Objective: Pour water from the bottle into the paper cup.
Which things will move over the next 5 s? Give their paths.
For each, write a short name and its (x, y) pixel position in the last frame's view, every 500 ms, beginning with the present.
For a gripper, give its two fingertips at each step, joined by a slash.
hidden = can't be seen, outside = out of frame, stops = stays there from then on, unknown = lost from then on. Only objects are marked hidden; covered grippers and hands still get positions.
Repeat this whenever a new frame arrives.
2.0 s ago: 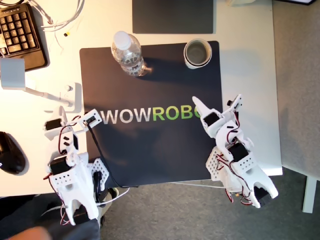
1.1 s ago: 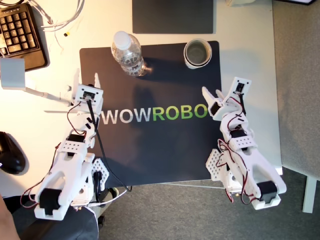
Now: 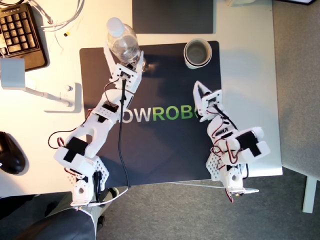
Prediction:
clear plastic water bottle: (126, 46) (135, 42) (135, 33) (135, 26) (135, 28) (135, 28) (135, 28) (134, 32) (132, 40) (131, 43) (128, 43)
white paper cup: (198, 53) (198, 53) (197, 53) (195, 49) (193, 38) (192, 39) (193, 44) (197, 68) (188, 85) (180, 82) (180, 78)
left gripper: (106, 45)/(142, 51) (123, 39)/(141, 48) (121, 22)/(135, 40) (119, 10)/(130, 33) (120, 11)/(130, 34) (120, 11)/(130, 34) (120, 12)/(130, 35) (123, 17)/(130, 37) (129, 27)/(132, 41) (132, 31)/(132, 45) (129, 33)/(130, 45)
right gripper: (195, 83)/(198, 81) (189, 85)/(200, 80) (188, 79)/(208, 71) (183, 66)/(203, 58) (179, 50)/(202, 42) (174, 48)/(200, 40) (178, 49)/(203, 43) (181, 72)/(208, 63) (172, 92)/(200, 77) (165, 89)/(191, 73) (165, 85)/(192, 70)

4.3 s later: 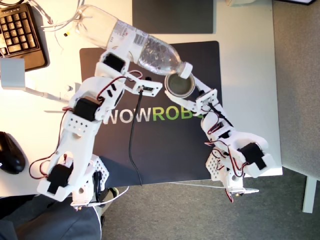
clear plastic water bottle: (132, 43) (129, 43) (126, 43) (126, 43) (126, 43) (125, 42) (124, 42) (123, 43) (124, 43) (127, 44) (129, 46)
white paper cup: (180, 84) (180, 80) (181, 76) (181, 76) (181, 76) (180, 76) (179, 79) (178, 82) (176, 83) (175, 84) (176, 81)
left gripper: (133, 31)/(134, 45) (130, 32)/(131, 45) (128, 33)/(128, 44) (127, 32)/(127, 44) (127, 32)/(127, 44) (126, 33)/(127, 44) (126, 33)/(126, 44) (126, 34)/(126, 44) (127, 34)/(126, 44) (131, 35)/(129, 46) (133, 37)/(130, 47)
right gripper: (165, 91)/(191, 74) (165, 87)/(192, 71) (166, 83)/(193, 68) (166, 83)/(193, 68) (166, 83)/(193, 68) (165, 84)/(192, 69) (164, 87)/(191, 72) (162, 91)/(190, 74) (161, 92)/(188, 75) (160, 93)/(187, 76) (161, 90)/(188, 74)

